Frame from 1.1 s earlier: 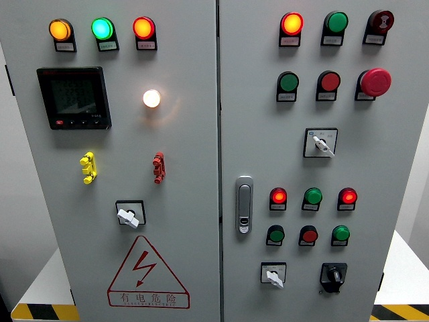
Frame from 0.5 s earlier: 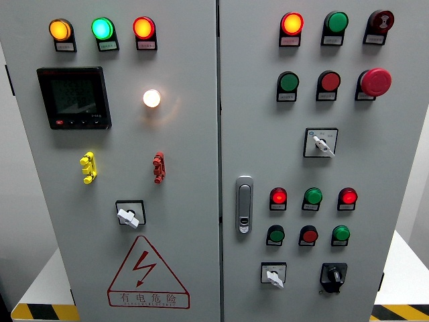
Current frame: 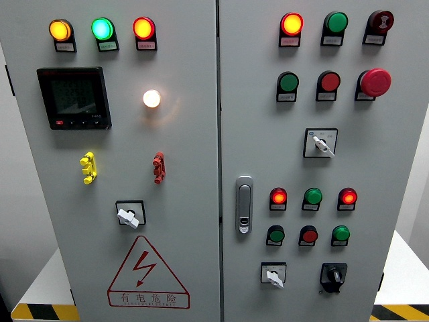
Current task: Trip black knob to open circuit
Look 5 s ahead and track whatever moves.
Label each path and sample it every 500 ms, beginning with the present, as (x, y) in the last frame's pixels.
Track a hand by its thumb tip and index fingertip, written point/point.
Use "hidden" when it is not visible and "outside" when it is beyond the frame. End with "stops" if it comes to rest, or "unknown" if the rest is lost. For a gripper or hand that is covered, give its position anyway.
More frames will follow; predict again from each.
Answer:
robot hand: outside outside outside outside outside outside (347, 321)/(351, 314) (342, 321)/(347, 301) (338, 319)/(343, 293) (335, 316)/(341, 289) (332, 315)/(339, 287)

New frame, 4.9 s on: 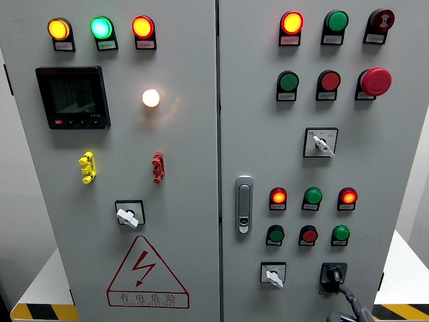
robot hand: (332, 315)/(340, 287) (329, 315)/(338, 287) (327, 316)/(336, 288) (326, 316)/(334, 288) (324, 316)/(333, 289) (322, 317)/(330, 289) (322, 317)/(330, 289) (326, 318)/(333, 289) (331, 315)/(339, 288) (335, 315)/(341, 287) (344, 321)/(347, 295)

